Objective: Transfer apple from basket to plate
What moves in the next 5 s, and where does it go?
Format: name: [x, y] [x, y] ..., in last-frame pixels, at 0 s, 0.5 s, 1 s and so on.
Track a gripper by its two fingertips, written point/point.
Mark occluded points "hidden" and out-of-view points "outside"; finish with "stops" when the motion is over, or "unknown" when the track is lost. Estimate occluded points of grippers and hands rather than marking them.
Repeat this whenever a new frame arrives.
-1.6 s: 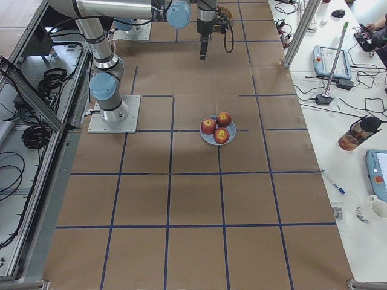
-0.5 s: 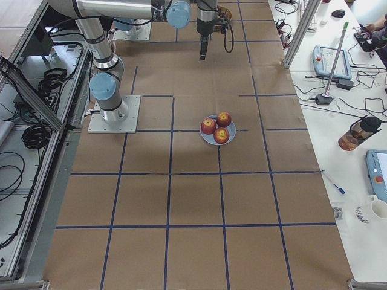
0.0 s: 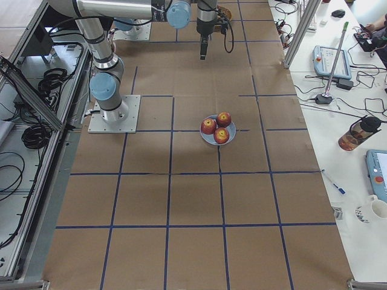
robot's left gripper: outside outside outside [209, 1]/[206, 8] [217, 8]/[214, 15] [216, 14]/[214, 21] [215, 17]/[213, 23] [216, 18]/[215, 22] [216, 16]/[216, 21] [216, 30]/[217, 35] [216, 51]/[217, 57]

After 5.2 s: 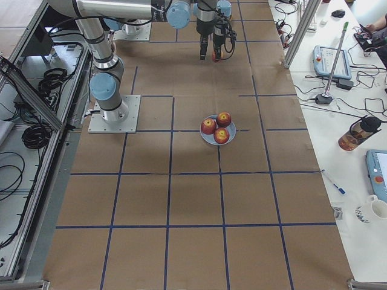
robot's left gripper: [216, 55]/[217, 61] [216, 60]/[216, 66] [216, 60]/[216, 67] [218, 53]/[218, 62] [218, 20]/[217, 29] outside outside stops
robot's right gripper: [203, 47]/[202, 59] [203, 47]/[202, 59] [203, 47]/[202, 59] [203, 47]/[202, 59] [203, 48]/[202, 60] [208, 47]/[208, 59] [215, 42]/[215, 52] [219, 44]/[219, 53] [219, 53]/[218, 63] [216, 61]/[215, 70] [218, 61]/[217, 69]

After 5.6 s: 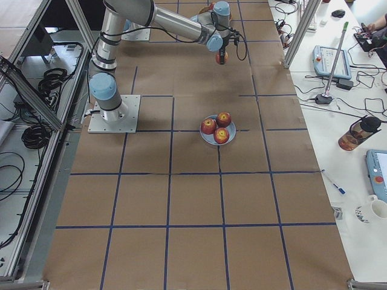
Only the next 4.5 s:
red-yellow apple: [222, 58] [224, 78] [225, 97] [222, 107] [219, 117] [218, 120] stops
robot's right gripper: [223, 59]/[222, 65] [229, 72]/[229, 80] [224, 100]/[226, 108] [215, 118]/[217, 127] [216, 119]/[218, 128] [217, 119]/[219, 128] [218, 116]/[221, 129] [225, 103]/[229, 116] [228, 70]/[235, 82] [215, 50]/[217, 62]

